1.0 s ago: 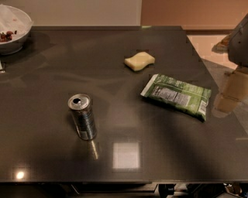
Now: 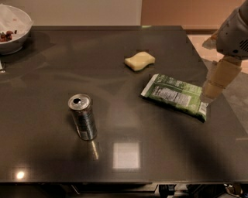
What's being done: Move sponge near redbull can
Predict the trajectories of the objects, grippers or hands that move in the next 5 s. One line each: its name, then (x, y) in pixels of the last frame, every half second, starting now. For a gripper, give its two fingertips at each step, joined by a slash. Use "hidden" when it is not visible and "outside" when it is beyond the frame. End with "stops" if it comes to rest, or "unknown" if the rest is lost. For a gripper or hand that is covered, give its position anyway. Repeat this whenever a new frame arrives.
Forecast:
yellow sponge: (139, 61) (139, 61) (139, 61) (139, 61) (139, 61) (139, 61) (139, 61) (136, 63) (134, 63) (129, 69) (123, 80)
robot gripper: (205, 100)/(204, 45) (189, 88)/(191, 44) (172, 79)/(178, 43) (156, 72)/(164, 44) (143, 71)/(153, 47) (140, 72)/(147, 51) (137, 72)/(143, 53) (137, 68)/(140, 59) (137, 67)/(139, 60) (133, 70)/(134, 63) (126, 76)/(125, 70)

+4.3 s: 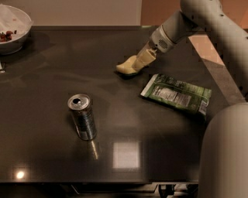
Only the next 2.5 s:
yellow sponge: (131, 65) (125, 77) (119, 88) (113, 97) (107, 102) (106, 106)
robot gripper: (135, 68)/(136, 61) (128, 74)/(128, 67) (121, 80)/(120, 74) (114, 85)/(111, 80) (109, 89)/(106, 84) (108, 95)/(105, 82)

